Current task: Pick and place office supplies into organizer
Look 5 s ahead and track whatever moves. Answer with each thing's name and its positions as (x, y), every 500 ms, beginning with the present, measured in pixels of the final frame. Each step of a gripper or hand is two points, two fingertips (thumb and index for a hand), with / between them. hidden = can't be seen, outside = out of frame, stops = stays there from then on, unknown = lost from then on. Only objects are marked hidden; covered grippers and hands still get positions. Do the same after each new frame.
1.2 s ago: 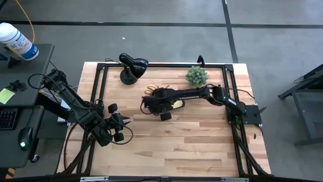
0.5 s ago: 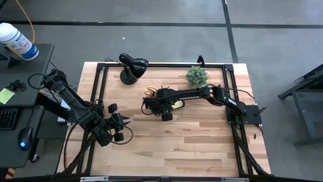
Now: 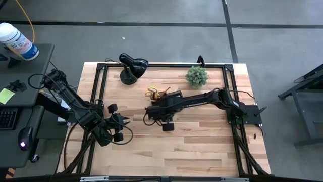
robot's left gripper: (129, 119)/(130, 122) (129, 118)/(130, 121) (131, 110)/(132, 112) (132, 103)/(133, 105) (133, 105)/(134, 107) (133, 105)/(134, 108) (134, 106)/(135, 108) (135, 98)/(136, 100) (127, 96)/(128, 98) (125, 104)/(125, 104) (120, 95)/(120, 95)
robot's right gripper: (166, 116)/(166, 113) (178, 117)/(178, 117) (184, 117)/(184, 117) (192, 114)/(192, 114) (196, 110)/(196, 110) (203, 107)/(203, 107) (203, 104)/(203, 104) stops

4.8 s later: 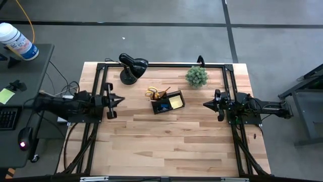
human hand: outside outside outside outside outside outside outside (2, 140)/(11, 138) (14, 133)/(22, 129) (15, 133)/(24, 129) (13, 135)/(23, 132)
robot's left gripper: (125, 99)/(125, 100) (124, 106)/(124, 106) (127, 104)/(127, 104) stops

